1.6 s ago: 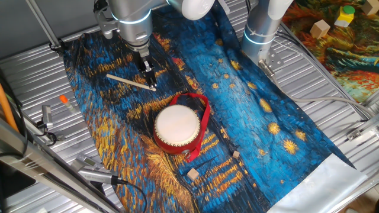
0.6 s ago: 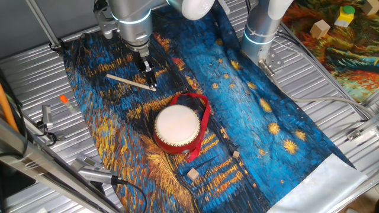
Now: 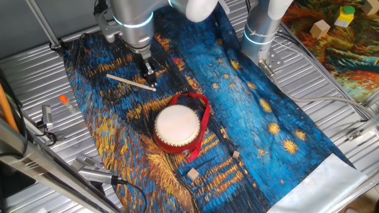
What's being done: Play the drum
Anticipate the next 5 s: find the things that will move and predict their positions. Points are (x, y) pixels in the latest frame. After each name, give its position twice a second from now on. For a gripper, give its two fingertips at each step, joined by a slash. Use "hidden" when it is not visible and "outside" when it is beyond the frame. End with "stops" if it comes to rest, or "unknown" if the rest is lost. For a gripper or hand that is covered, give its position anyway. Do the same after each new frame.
gripper: (152, 87)/(141, 71) (149, 84)/(144, 77) (146, 80)/(146, 80) (138, 79)/(138, 79) stops

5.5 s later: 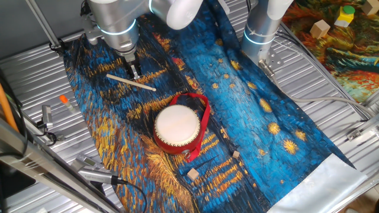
gripper: (136, 79)/(136, 79) (136, 77)/(136, 77) (138, 64)/(138, 64) (127, 68)/(127, 68) (122, 78)/(122, 78) (121, 84)/(121, 84) (121, 84)/(121, 84) (123, 87)/(120, 81) (123, 89)/(120, 78) (123, 88)/(121, 81) (122, 86)/(121, 83)

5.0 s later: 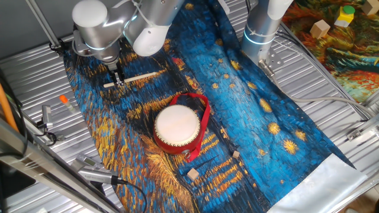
wooden drumstick: (130, 79) (130, 79) (130, 79) (129, 74) (129, 70) (128, 66) (127, 65) (127, 64) (126, 63) (128, 70) (129, 81)
gripper: (122, 86)/(121, 83) (122, 86)/(121, 83) (122, 86)/(121, 83) (122, 86)/(121, 83) (121, 84)/(120, 82) (119, 71)/(118, 69) (116, 62)/(115, 59) (116, 62)/(115, 60) (117, 67)/(116, 65) (118, 76)/(117, 73) (118, 85)/(118, 82)

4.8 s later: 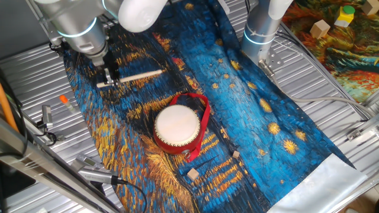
wooden drumstick: (130, 79) (129, 86) (129, 91) (130, 96) (132, 99) (135, 101) stops
gripper: (119, 83)/(118, 80) (118, 91)/(118, 89) (118, 96)/(118, 93) (119, 101)/(118, 98) (121, 103)/(120, 100) (124, 106)/(123, 103) stops

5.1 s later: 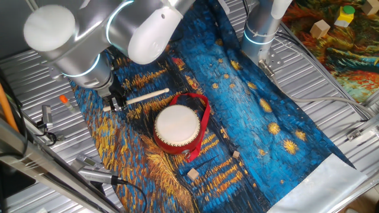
wooden drumstick: (136, 99) (136, 98) (135, 98) (132, 106) (126, 116) (128, 117) (133, 118) (134, 122) (134, 125) (134, 125) (135, 120)
gripper: (125, 105)/(124, 102) (126, 104)/(125, 101) (125, 105)/(124, 102) (121, 114)/(120, 112) (115, 123)/(114, 120) (115, 126)/(114, 123) (122, 123)/(121, 120) (124, 129)/(123, 126) (125, 130)/(124, 128) (125, 130)/(124, 128) (124, 124)/(124, 121)

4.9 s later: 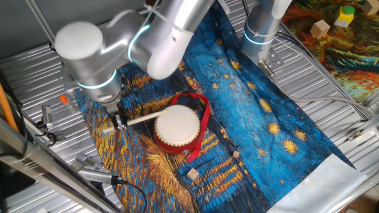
wooden drumstick: (135, 121) (135, 119) (135, 121) (136, 123) (136, 125) (135, 119) (135, 117) (136, 124) (137, 118) (138, 113) (137, 117)
gripper: (124, 126)/(124, 123) (125, 124)/(124, 121) (125, 130)/(124, 127) (126, 130)/(125, 127) (127, 130)/(126, 128) (125, 124)/(125, 121) (125, 122)/(124, 119) (127, 131)/(126, 129) (127, 131)/(127, 128) (127, 118)/(126, 115) (127, 117)/(126, 115)

